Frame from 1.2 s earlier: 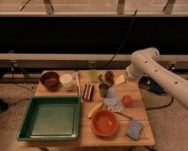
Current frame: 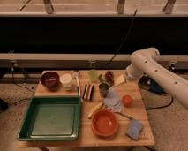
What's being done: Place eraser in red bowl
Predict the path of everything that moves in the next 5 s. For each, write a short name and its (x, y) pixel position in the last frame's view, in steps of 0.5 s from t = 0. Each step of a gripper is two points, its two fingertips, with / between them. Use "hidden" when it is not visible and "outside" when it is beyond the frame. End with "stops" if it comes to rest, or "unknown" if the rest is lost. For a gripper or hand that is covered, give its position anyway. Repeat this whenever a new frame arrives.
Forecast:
robot's right gripper: (133, 84)/(116, 88) (133, 84)/(116, 88) (133, 84)/(116, 88) (133, 84)/(115, 88) (124, 83)/(106, 87) (104, 79)/(86, 85) (94, 80)/(77, 86) (91, 84)/(75, 90) (94, 85)/(78, 91) (97, 87)/(82, 92) (94, 89)/(84, 93)

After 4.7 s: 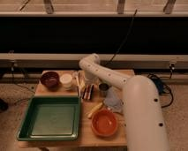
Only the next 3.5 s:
striped eraser: (88, 92) (89, 92) (91, 92) (92, 91) (98, 99) (104, 108) (106, 116) (105, 119)
robot's right gripper: (96, 87)/(81, 93) (92, 91)/(86, 93) (89, 90)/(88, 90) (88, 87)/(87, 87) (91, 94)/(90, 95) (100, 102)/(99, 103) (106, 107)/(96, 115) (108, 109)/(97, 118)

